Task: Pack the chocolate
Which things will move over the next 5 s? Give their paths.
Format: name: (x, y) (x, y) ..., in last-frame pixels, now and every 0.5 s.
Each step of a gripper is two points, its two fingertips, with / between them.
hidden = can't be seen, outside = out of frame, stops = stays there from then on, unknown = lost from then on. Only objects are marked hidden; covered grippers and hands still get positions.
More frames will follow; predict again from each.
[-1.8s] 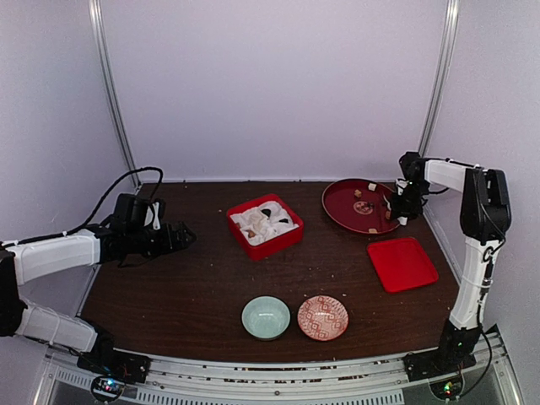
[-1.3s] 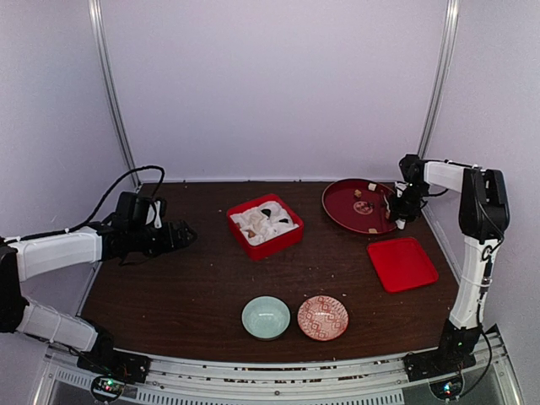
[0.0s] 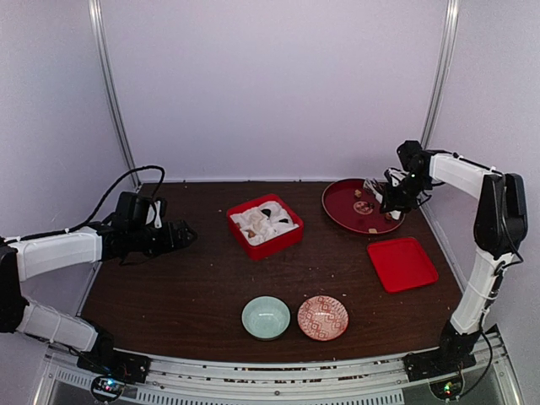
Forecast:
white-handled tongs: (381, 199) (330, 199) (318, 217) (311, 229) (311, 225) (335, 214) (365, 202) (360, 214) (355, 222) stops
dark chocolate piece: (368, 183) (308, 183) (293, 206) (284, 225) stops
robot's right gripper: (380, 211)/(388, 212) (336, 212)/(344, 212) (319, 233)/(327, 231) (319, 245)/(326, 242) (317, 241)/(327, 238) (339, 218)/(348, 217) (363, 215)/(374, 215) (358, 228)/(371, 228) (355, 229)/(372, 229) (380, 208)/(401, 211) (421, 239)/(439, 241)

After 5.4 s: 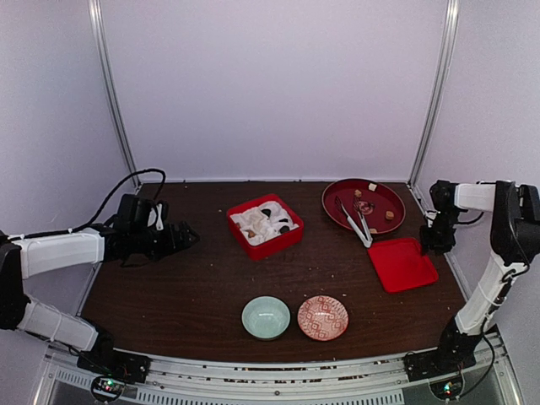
red square lid: (402, 264) (405, 263) (404, 257) (412, 248) (417, 235) (412, 218) (377, 194) (309, 185) (266, 182) (252, 175) (228, 171)
robot's left gripper: (175, 248)/(199, 238) (174, 245)/(198, 235) (173, 244)/(198, 234) (173, 240)/(198, 231) (172, 239)/(196, 230) (168, 235)/(193, 227) (181, 218)/(203, 212) (223, 199)/(240, 197) (235, 192)/(247, 189) (241, 178)/(242, 178) (212, 180)/(214, 181)
robot's right gripper: (422, 253)/(436, 254) (427, 254)/(431, 254) (429, 256)/(430, 256) (443, 245)/(443, 245) (447, 228)/(448, 229) (443, 214)/(444, 215) (417, 192)/(418, 192) (343, 179)/(344, 179) (304, 174)/(304, 174) (292, 168)/(295, 169) (307, 156)/(317, 169)

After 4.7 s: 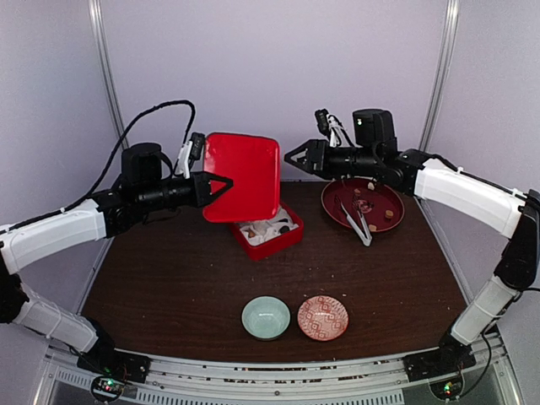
dark chocolate piece: (284, 229) (284, 229) (284, 229) (284, 229) (284, 229) (284, 229) (284, 229) (284, 229) (284, 229) (291, 239) (297, 251)
red square lid: (241, 177) (217, 165) (229, 178) (240, 181) (238, 177) (260, 160) (290, 153) (322, 164) (339, 175) (346, 185) (334, 192)
red box with white lining: (265, 226) (265, 226) (265, 226) (265, 226) (265, 226) (265, 226) (265, 226) (265, 226) (265, 226) (272, 234) (280, 244)
robot's left gripper: (230, 183)/(232, 183) (200, 171)/(202, 173) (212, 181)/(213, 184) (229, 183)/(229, 186) (227, 175)/(231, 190) (208, 178)/(225, 212) (181, 164)/(206, 174) (219, 174)/(236, 174) (244, 181)/(257, 178) (273, 204)/(283, 201) (280, 208)/(290, 206)
robot's right gripper: (286, 158)/(298, 163) (312, 144)/(317, 164) (295, 137)/(293, 170) (262, 166)/(263, 190) (260, 169)/(260, 173) (283, 133)/(282, 137) (307, 147)/(307, 150) (338, 161)/(338, 163) (358, 169)/(358, 171) (363, 179)/(364, 182) (359, 185)/(360, 187)

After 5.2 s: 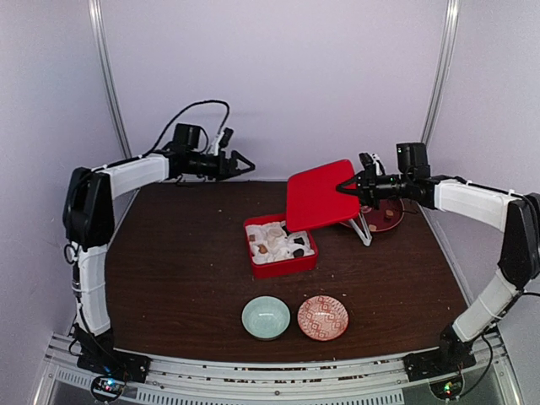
red square lid: (321, 195) (270, 211) (263, 222) (274, 231) (277, 231) (280, 233) (282, 237) (283, 236) (285, 236) (284, 237) (269, 245)
red box with white lining: (281, 246) (281, 246) (281, 246) (281, 246) (281, 246) (281, 246) (281, 245) (283, 245) (283, 245) (283, 245) (269, 253)
robot's left gripper: (242, 174)/(255, 169) (206, 216)/(226, 209) (217, 233)/(232, 227) (231, 244)/(243, 239) (242, 240)/(252, 237) (247, 238)/(256, 235) (248, 240)/(257, 237) (251, 238)/(261, 236) (250, 239)/(263, 238) (237, 233)/(253, 233) (247, 221)/(258, 227)
robot's right gripper: (336, 189)/(337, 191) (286, 199)/(287, 201) (276, 213)/(277, 215) (285, 220)/(286, 222) (288, 218)/(290, 220) (303, 215)/(310, 223) (312, 226)/(326, 235) (308, 232)/(315, 237) (312, 233)/(315, 235) (312, 234)/(315, 236) (296, 243)/(298, 246)

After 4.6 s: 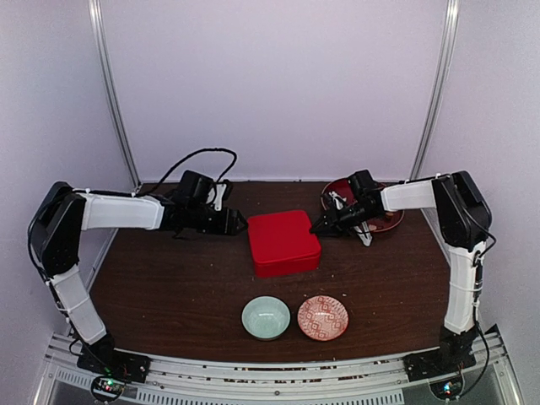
red square lid: (283, 237) (264, 248) stops
red box with white lining: (283, 245) (264, 256) stops
robot's left gripper: (232, 226)/(247, 227) (264, 224)/(272, 230) (295, 255)/(299, 259) (291, 244)/(294, 248) (295, 248)/(298, 251) (291, 248)/(293, 250) (299, 243)/(300, 245) (292, 256)/(293, 257) (274, 196)/(276, 197) (278, 218)/(279, 219) (248, 187)/(251, 188)
robot's right gripper: (311, 235)/(313, 237) (293, 244)/(295, 246) (293, 244)/(295, 246) (293, 244)/(294, 247) (293, 244)/(294, 247) (292, 245)/(294, 247) (292, 245)/(294, 247) (292, 246)/(294, 248) stops

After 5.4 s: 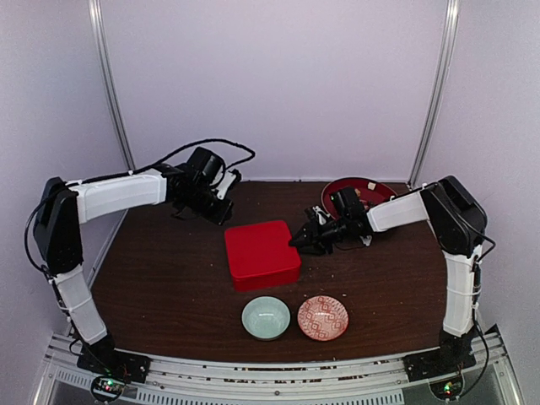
red square lid: (262, 249) (262, 249) (262, 249) (262, 249) (262, 247) (262, 240) (268, 237) (268, 246) stops
red box with white lining: (262, 257) (262, 257) (262, 257) (262, 257) (262, 255) (262, 248) (268, 245) (268, 255) stops
robot's left gripper: (226, 215)/(229, 217) (225, 229)/(229, 231) (207, 227)/(221, 232) (226, 282)/(235, 287) (232, 285)/(241, 288) (224, 260)/(233, 260) (229, 247)/(237, 249) (227, 267)/(234, 270) (221, 247)/(230, 251) (238, 255)/(245, 259) (236, 234)/(243, 238)
robot's right gripper: (290, 245)/(296, 251) (290, 246)/(296, 252) (293, 226)/(307, 233) (274, 199)/(288, 206) (267, 217)/(277, 222) (287, 232)/(295, 236) (293, 245)/(300, 248) (293, 260)/(302, 264) (302, 253)/(315, 258) (291, 260)/(300, 261) (295, 250)/(304, 251)

